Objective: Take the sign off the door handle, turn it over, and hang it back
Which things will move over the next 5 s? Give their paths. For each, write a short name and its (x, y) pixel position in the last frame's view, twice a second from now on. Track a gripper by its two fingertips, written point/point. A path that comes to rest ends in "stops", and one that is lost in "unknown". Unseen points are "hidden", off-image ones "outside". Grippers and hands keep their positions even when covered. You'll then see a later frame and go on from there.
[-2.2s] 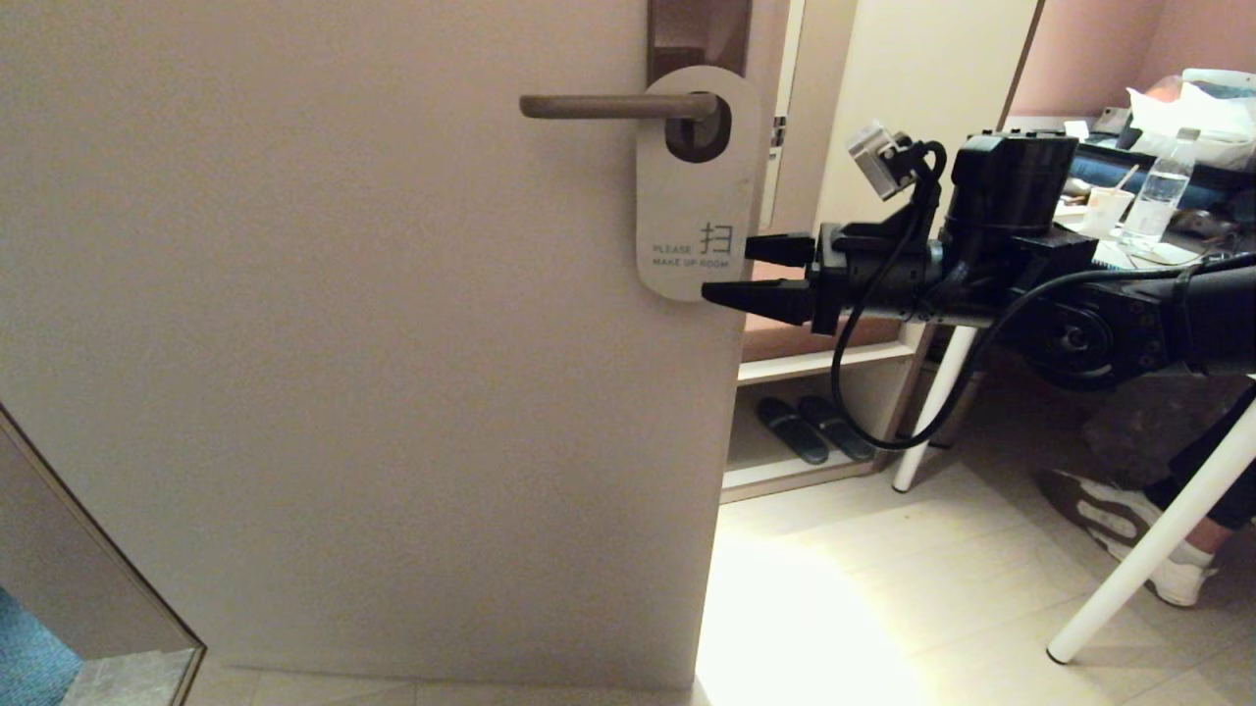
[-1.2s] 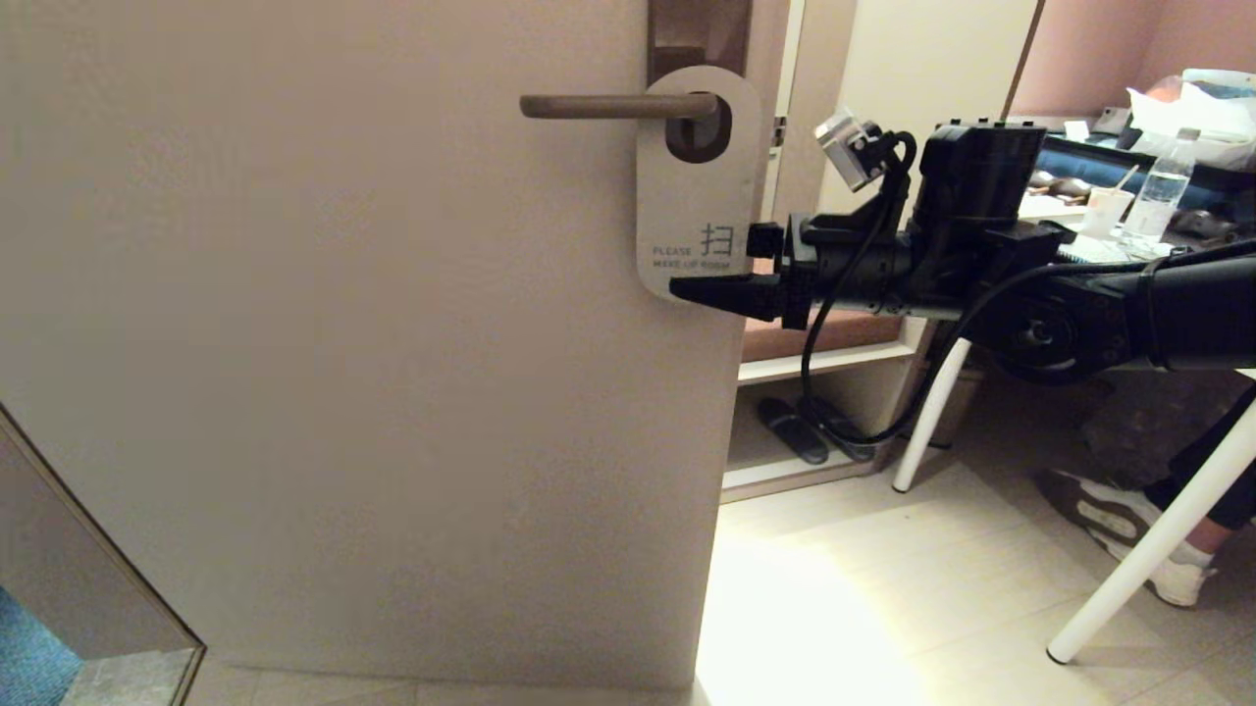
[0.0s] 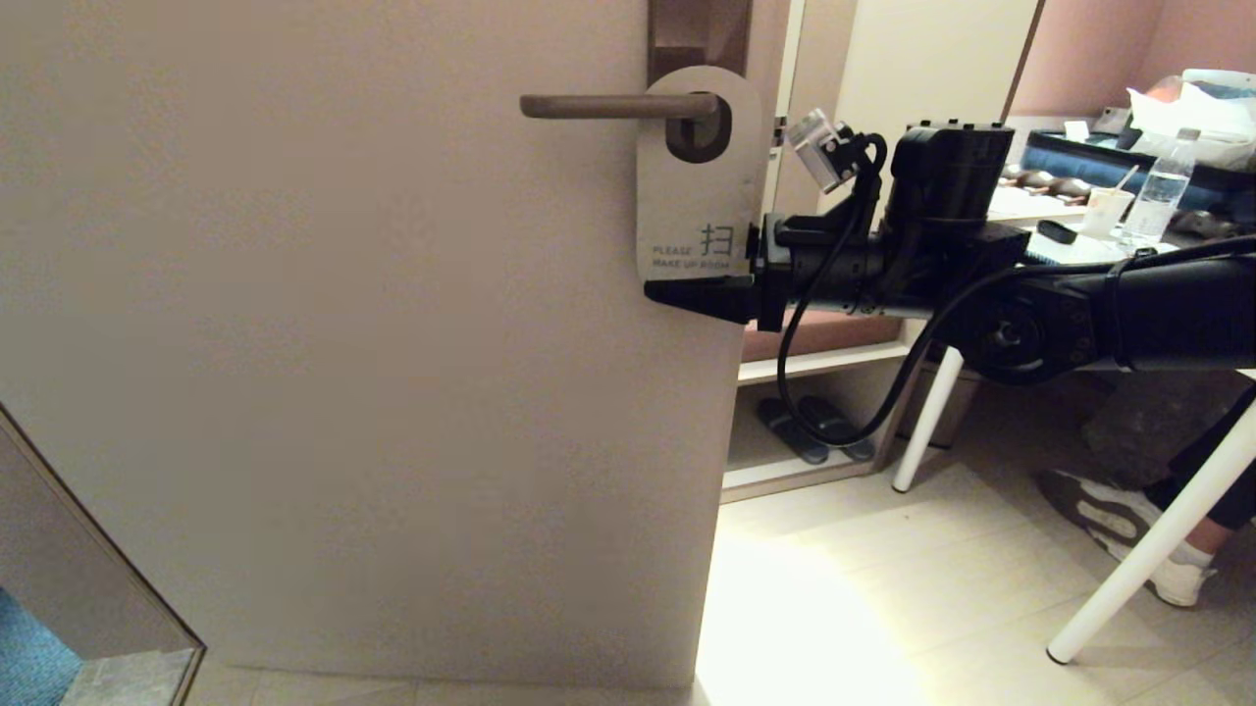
white door hanger sign: (697, 186) (695, 188) (693, 190) (692, 194) (693, 194) (693, 191) (696, 178) (687, 165) (669, 169) (646, 180) (622, 188)
robot's right gripper: (644, 282)/(669, 231) (635, 279)/(660, 225) (625, 287)/(651, 231) (648, 269)/(661, 246) (661, 265)/(662, 263) (664, 258)/(665, 257) (662, 246)/(664, 245) (654, 232)/(656, 230) (638, 235)/(641, 234) (614, 245)/(616, 244) (602, 258)/(604, 257)

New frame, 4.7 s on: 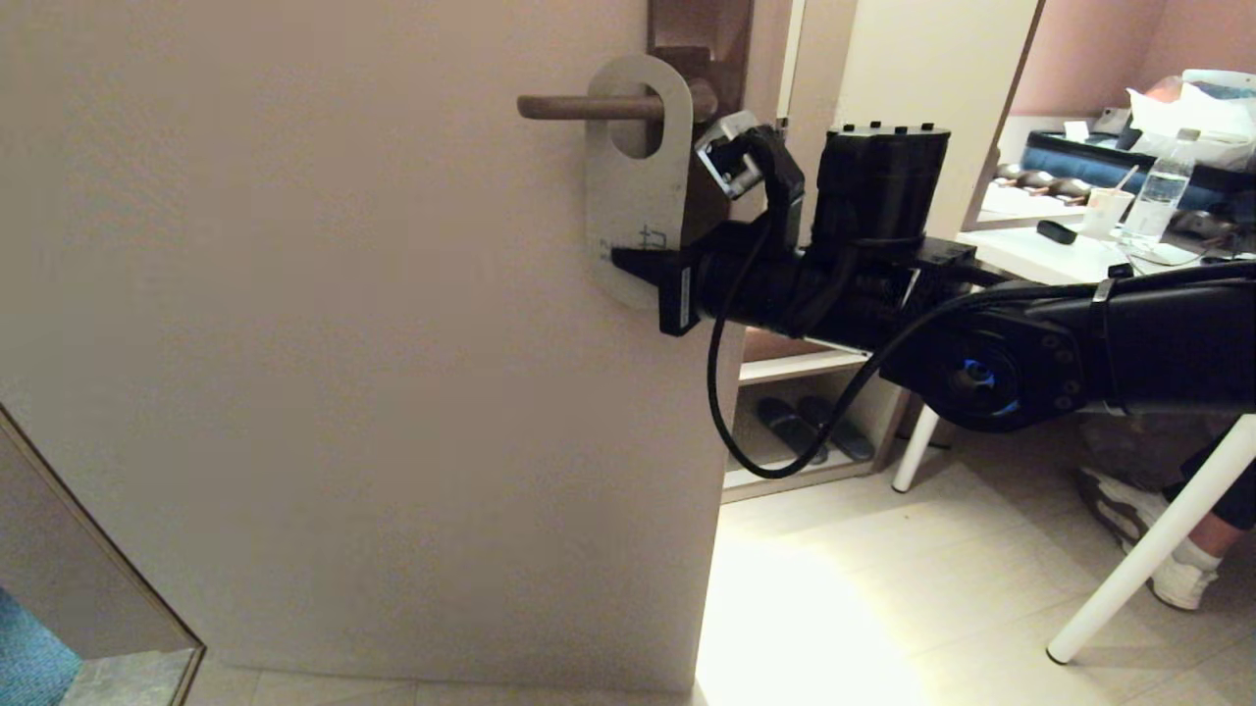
white door hanger sign: (638, 184) (614, 190) (601, 188) (590, 168) (569, 165) (553, 178) (539, 175) (523, 182) (514, 204) (534, 214) (583, 202)
robot's right gripper: (611, 248)/(614, 247) (593, 257)/(596, 256) (579, 257)/(581, 257) (573, 229)/(576, 228) (543, 229)/(546, 228) (528, 239)/(531, 238) (507, 229)/(510, 228) (493, 245)/(496, 244) (479, 272)/(482, 271) (498, 293)/(501, 292) (542, 288)/(545, 287)

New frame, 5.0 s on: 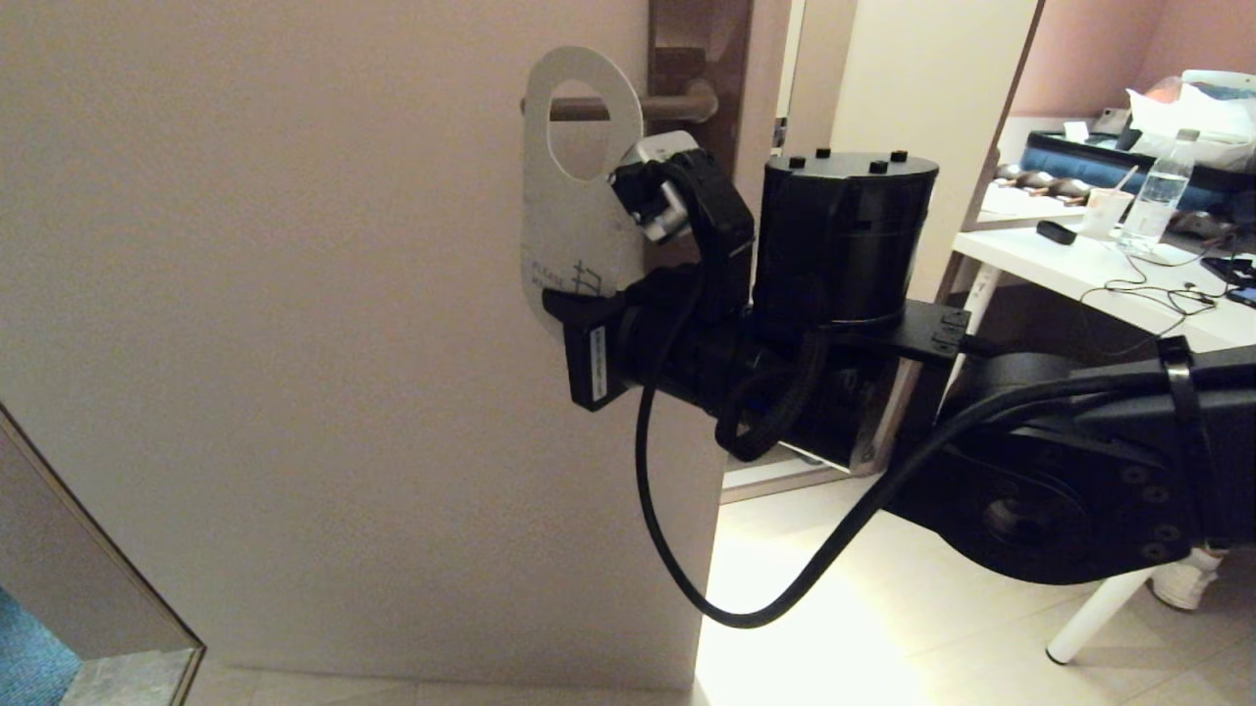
white door hanger sign: (583, 202) (636, 209) (676, 217) (712, 242) (724, 301) (726, 331) (726, 339) (726, 347) (725, 351) (711, 371) (686, 387)
robot's left gripper: outside outside outside outside outside outside outside outside (186, 440)/(187, 441) (351, 401)/(351, 402) (466, 425)/(467, 426)
robot's right gripper: (542, 288)/(545, 287) (590, 299)/(593, 298) (607, 330)/(610, 328) (660, 370)/(661, 367) (670, 417)/(671, 414) (679, 438)/(680, 435) (680, 446)/(681, 443) (681, 454)/(682, 451) (680, 455)/(681, 452) (671, 487)/(671, 484) (643, 507)/(643, 503)

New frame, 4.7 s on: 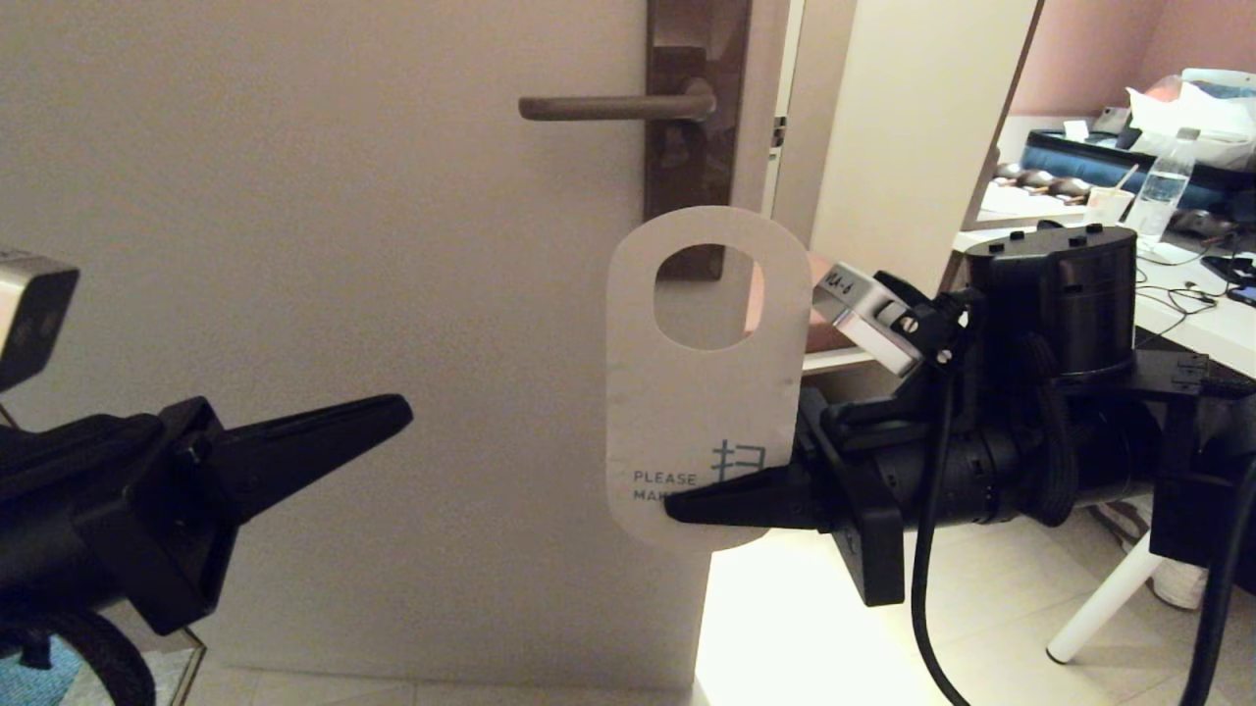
white door hanger sign: (704, 380) (677, 391) (649, 401) (631, 411) (615, 421) (591, 442) (573, 441) (554, 453) (542, 466) stops
robot's left gripper: (403, 413)/(404, 414) (496, 419)/(497, 420) (532, 440)/(540, 452) (525, 424)/(558, 478) (548, 423)/(593, 501) (562, 424)/(613, 515) (580, 436)/(635, 540) (585, 450)/(640, 562) (580, 457)/(633, 575) (575, 479)/(609, 568) (596, 493)/(597, 497)
robot's right gripper: (664, 500)/(664, 496) (634, 509)/(634, 505) (617, 518)/(617, 514) (607, 526)/(608, 522) (581, 549)/(581, 544) (562, 580)/(562, 574) (549, 571)/(550, 566) (533, 588)/(533, 582) (522, 603)/(522, 597) stops

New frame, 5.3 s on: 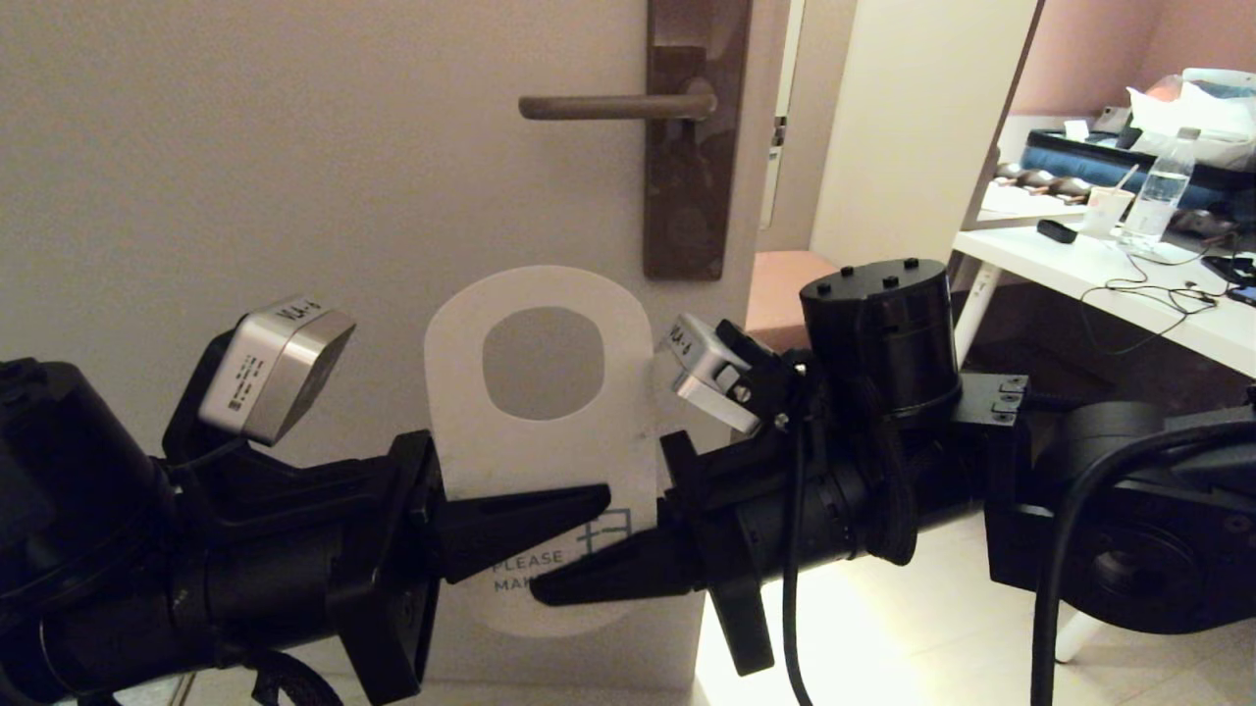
white door hanger sign: (546, 451) (542, 444) (529, 434) (521, 423) (514, 412) (502, 387) (488, 366) (475, 365) (462, 364) (447, 359) (439, 350)
robot's left gripper: (603, 490)/(604, 493) (605, 492)/(607, 496) (593, 480)/(594, 483) (578, 455)/(579, 458) (571, 447)/(573, 450) (569, 436)/(570, 438) (544, 394)/(546, 396) (535, 382)/(537, 384) (524, 398)/(526, 400) (505, 393)/(506, 395) (495, 380)/(496, 382)
robot's right gripper: (516, 607)/(517, 595) (505, 655)/(517, 537) (547, 616)/(559, 475) (653, 611)/(648, 461) (772, 573)/(766, 442) (859, 453)/(859, 451) (1032, 395)/(1033, 394) (1146, 527)/(1147, 526) (1195, 623)/(1196, 621) (1181, 680)/(1183, 679) outside

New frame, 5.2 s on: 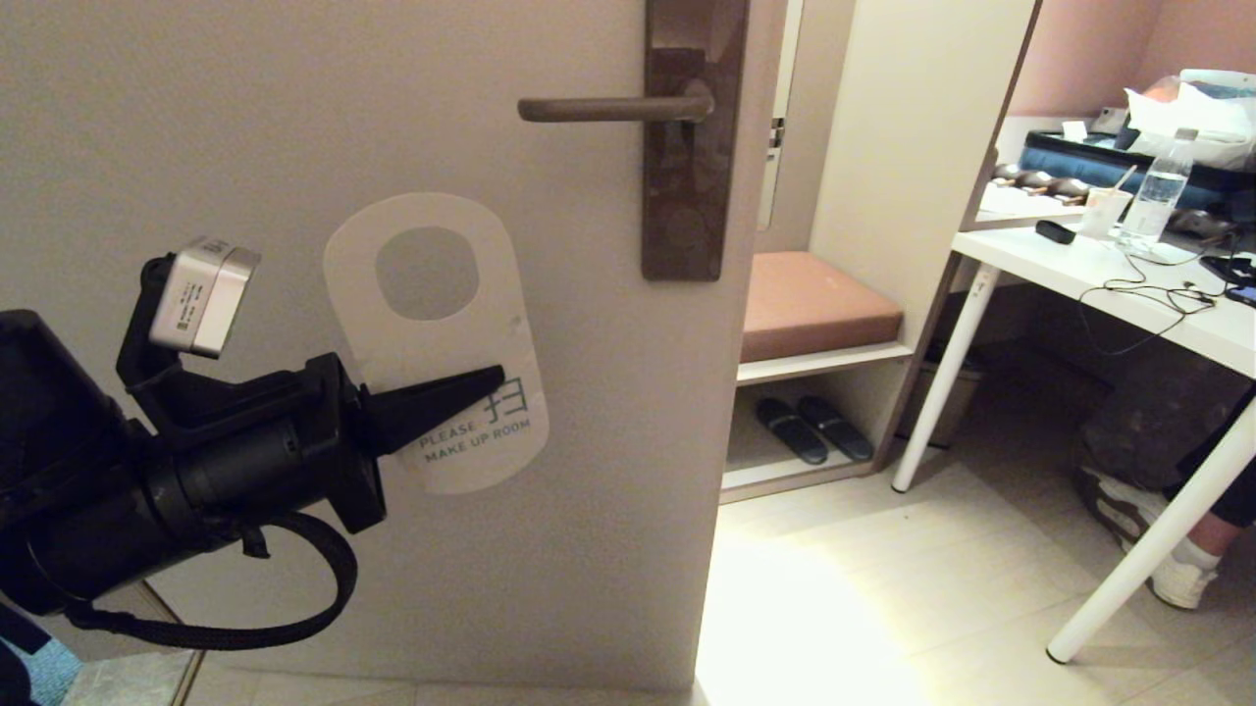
white door hanger sign: (438, 345) (451, 321) (472, 306) (477, 304) (474, 297) (471, 267) (441, 202) (401, 181) (357, 171) (348, 182) (365, 184)
robot's left gripper: (495, 377)/(497, 379) (506, 356)/(508, 357) (525, 336)/(526, 338) (527, 337)/(528, 339) (525, 331)/(526, 332) (523, 306)/(525, 307) (493, 233)/(495, 233) (454, 215)/(456, 215) (408, 196)/(410, 197) (402, 213)/(404, 213) (403, 217)/(407, 217)

